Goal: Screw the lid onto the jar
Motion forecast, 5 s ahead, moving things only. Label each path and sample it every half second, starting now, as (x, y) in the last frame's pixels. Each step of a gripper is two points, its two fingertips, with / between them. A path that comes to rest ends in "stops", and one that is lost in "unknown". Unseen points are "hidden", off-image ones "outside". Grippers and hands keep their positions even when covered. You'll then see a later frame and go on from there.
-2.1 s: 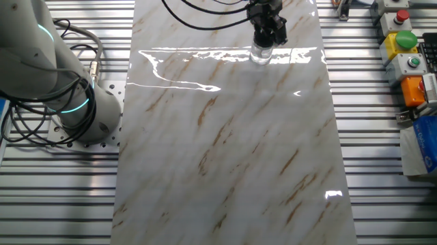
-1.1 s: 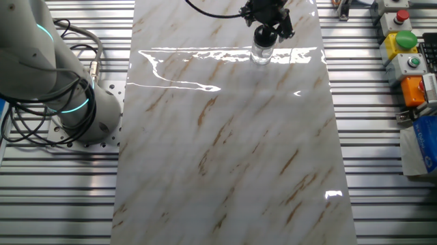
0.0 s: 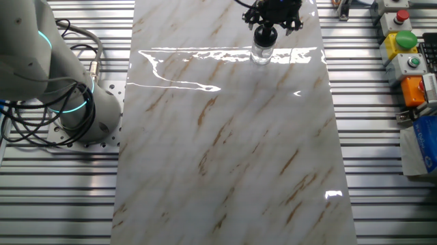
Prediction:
gripper: (252, 28)/(286, 34) (253, 27)/(286, 30) (252, 27)/(286, 28) (252, 26)/(286, 27) (251, 26)/(285, 27) (251, 26)/(285, 27) (251, 27)/(285, 29) (252, 28)/(282, 30) (257, 30)/(277, 32) stops

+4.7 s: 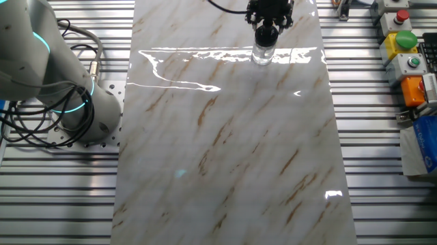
gripper: (258, 30)/(277, 33) (258, 29)/(278, 34) (259, 29)/(278, 35) (262, 29)/(280, 37) (263, 29)/(280, 38) (264, 29)/(280, 39) (264, 30)/(281, 39) (261, 29)/(284, 39) (256, 25)/(288, 35) (255, 25)/(288, 33) (254, 24)/(287, 31)

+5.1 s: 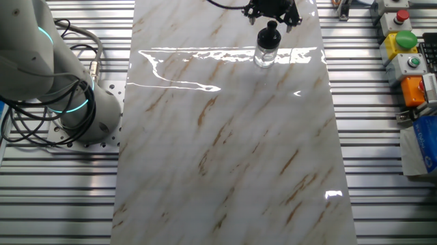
gripper: (254, 23)/(287, 30) (253, 20)/(287, 29) (255, 21)/(283, 31) (260, 24)/(277, 31) (264, 27)/(272, 29) (267, 26)/(274, 29) stops

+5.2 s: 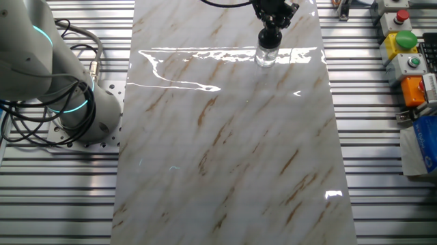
gripper: (269, 28)/(276, 31) (269, 28)/(275, 32) (270, 28)/(275, 32) (269, 28)/(278, 33) (262, 24)/(285, 33) (256, 23)/(290, 28) (260, 25)/(286, 28) (267, 27)/(278, 28) (269, 28)/(276, 29) (267, 30)/(280, 31) (267, 30)/(280, 31)

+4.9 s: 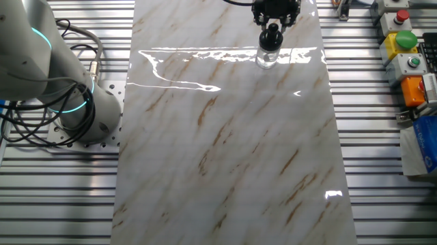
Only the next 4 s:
gripper: (266, 30)/(281, 31) (270, 31)/(278, 32) (270, 31)/(278, 32) (271, 32)/(278, 33) (272, 32)/(280, 34) (273, 33)/(280, 36) (274, 33)/(281, 36) (274, 34)/(282, 37) (270, 33)/(288, 38)

